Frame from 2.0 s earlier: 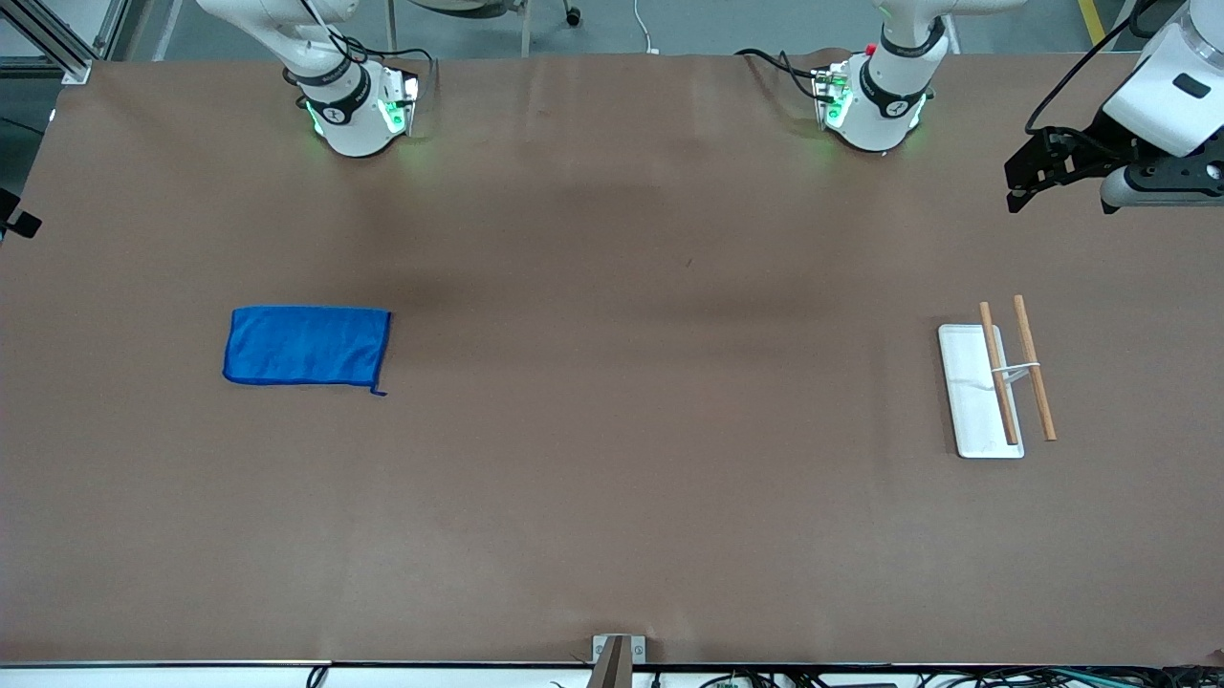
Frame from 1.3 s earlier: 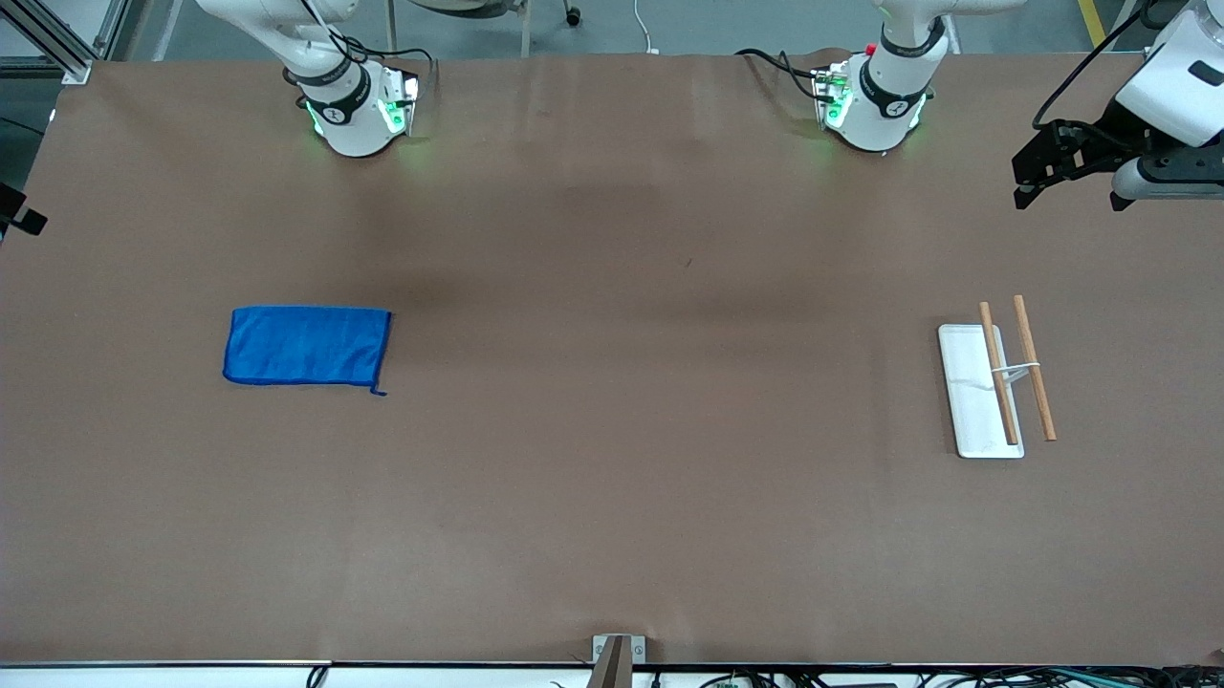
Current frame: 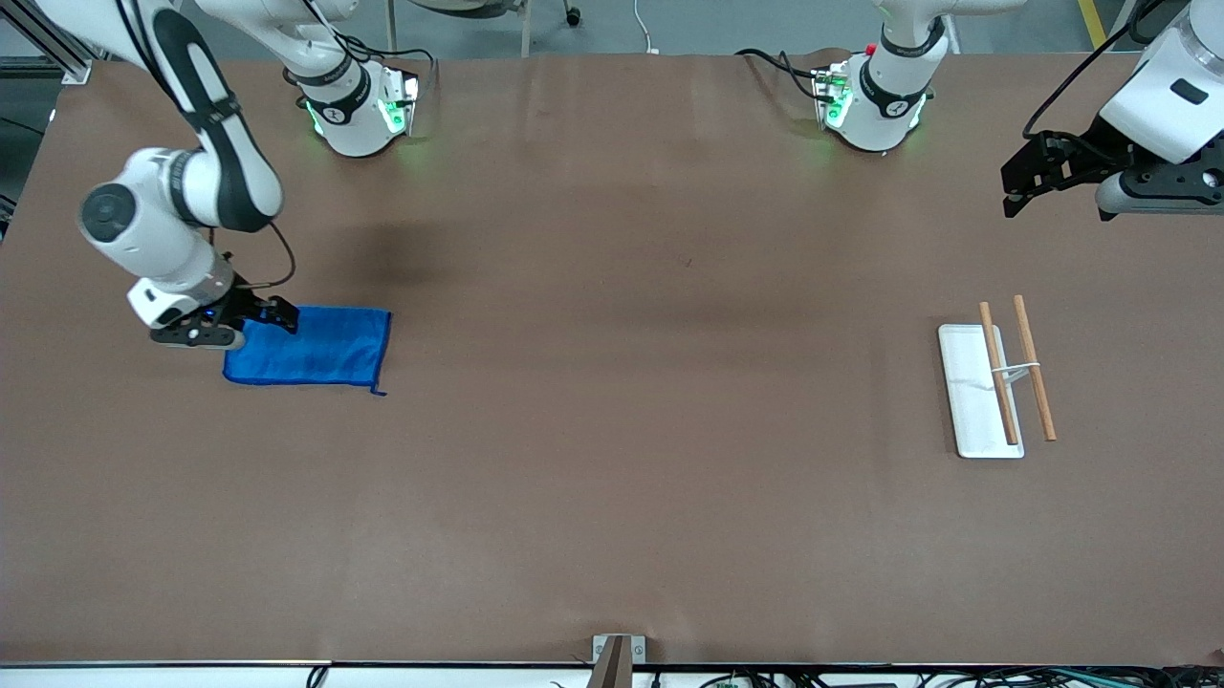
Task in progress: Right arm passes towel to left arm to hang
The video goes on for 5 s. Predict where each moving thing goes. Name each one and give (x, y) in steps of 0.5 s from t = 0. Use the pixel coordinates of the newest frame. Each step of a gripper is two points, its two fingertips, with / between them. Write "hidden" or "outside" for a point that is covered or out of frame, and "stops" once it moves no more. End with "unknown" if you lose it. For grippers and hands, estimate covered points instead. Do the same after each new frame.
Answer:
blue towel: (306, 346) (306, 346) (309, 348) (313, 343) (309, 334) (412, 311) (538, 285) (654, 258) (699, 230) (712, 239) (712, 239)
robot's left gripper: (1009, 212)/(1096, 216) (1009, 212)/(1095, 216) (1008, 212)/(1095, 216) (1005, 216)/(1091, 220) (997, 215)/(1081, 220) (893, 217)/(947, 239) (862, 250)/(874, 277) (830, 247)/(806, 265) (802, 270)/(754, 279) (777, 252)/(733, 257) (767, 242)/(735, 245)
robot's right gripper: (240, 326)/(290, 328) (271, 338)/(316, 339) (283, 344)/(314, 344) (294, 336)/(301, 336) (291, 326)/(298, 326) (415, 323)/(422, 322) (555, 285)/(560, 283) (649, 248)/(652, 245) (694, 226)/(696, 223) (704, 235)/(706, 233) (704, 235)/(706, 233)

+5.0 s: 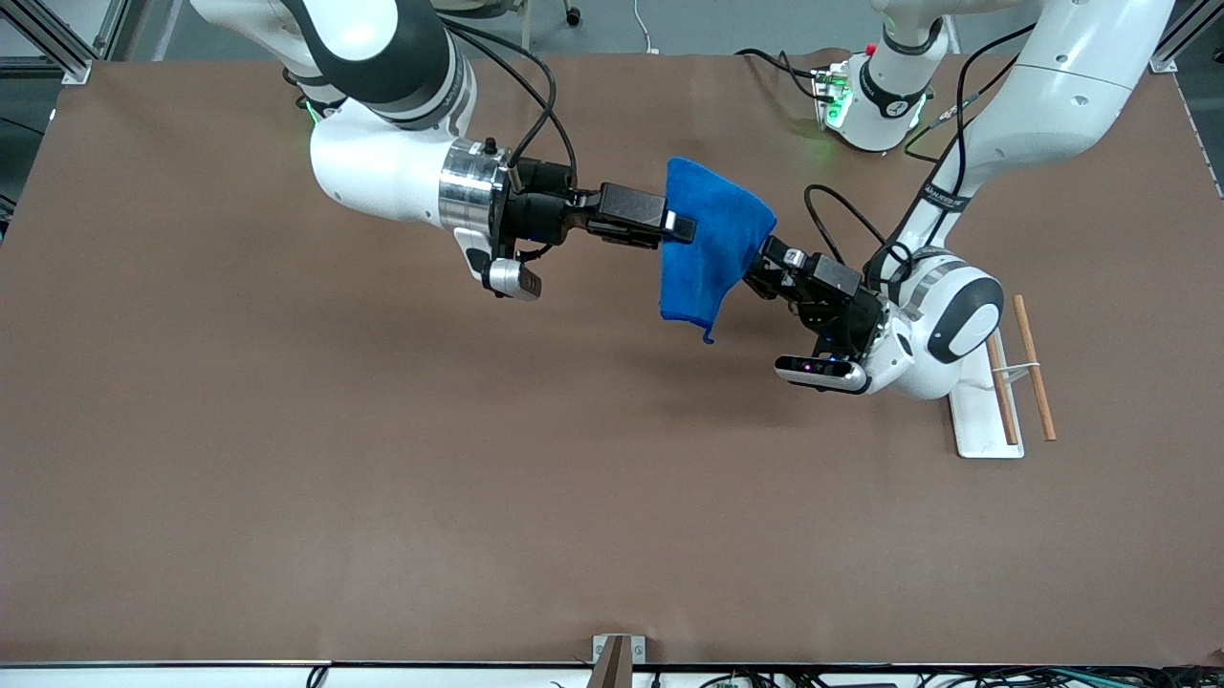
blue towel: (712, 239) (715, 243) (712, 262) (756, 281) (805, 295) (813, 305) (870, 339) (941, 356) (1000, 372) (1029, 381) (1027, 381)
robot's left gripper: (767, 242)/(735, 245) (753, 244)/(752, 244) (756, 245)/(755, 245) (788, 255)/(787, 255) (832, 259)/(831, 259) (827, 274)/(827, 274) (888, 318)/(889, 319) (959, 340)/(960, 341) (1051, 355)/(1051, 356) stops
robot's right gripper: (704, 235)/(706, 233) (703, 236)/(705, 234) (695, 249)/(698, 245) (594, 321)/(616, 306) (421, 386)/(458, 377) (245, 392)/(294, 391) (82, 351)/(146, 358) outside/(12, 281) outside/(27, 217) outside/(63, 222) outside/(62, 220)

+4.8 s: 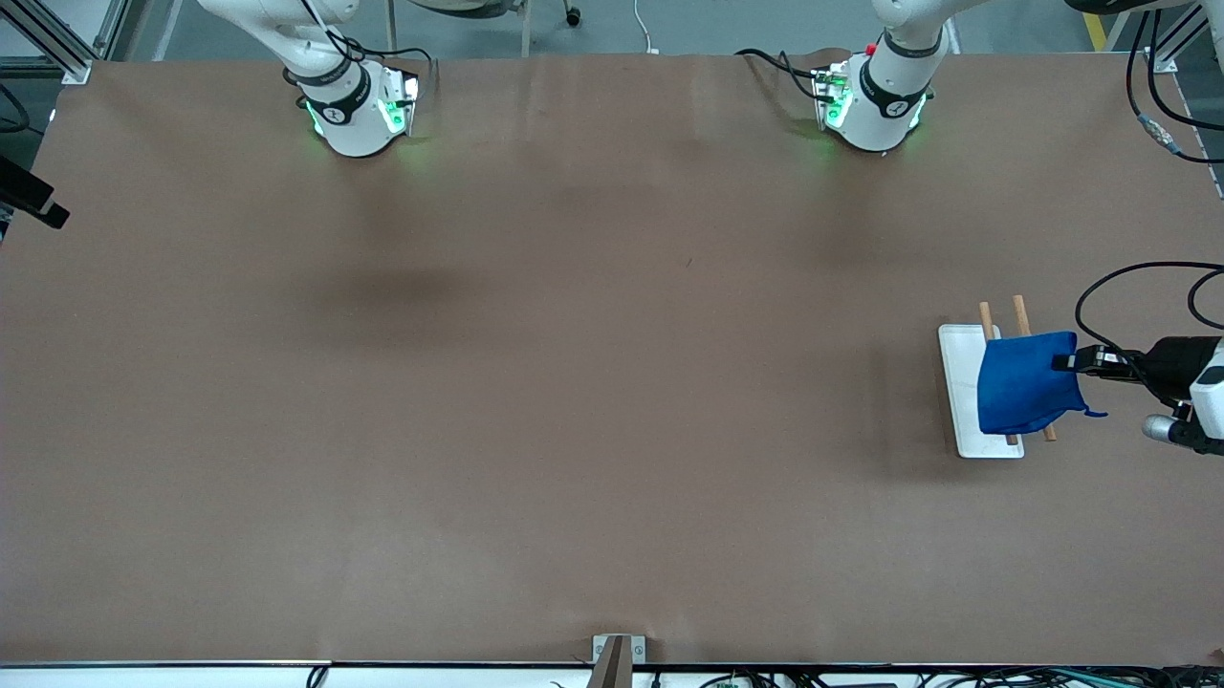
robot's left gripper: (1053, 364)/(1054, 365) (1059, 358)/(1059, 358) (1072, 352)/(1073, 352) (1068, 354)/(1069, 354) (1064, 355)/(1069, 357) (1060, 355)/(1073, 359) (1068, 356)/(1108, 368) (1058, 361)/(1110, 369) (1026, 364)/(1083, 365) (992, 349)/(1057, 347) (984, 304)/(1061, 308)

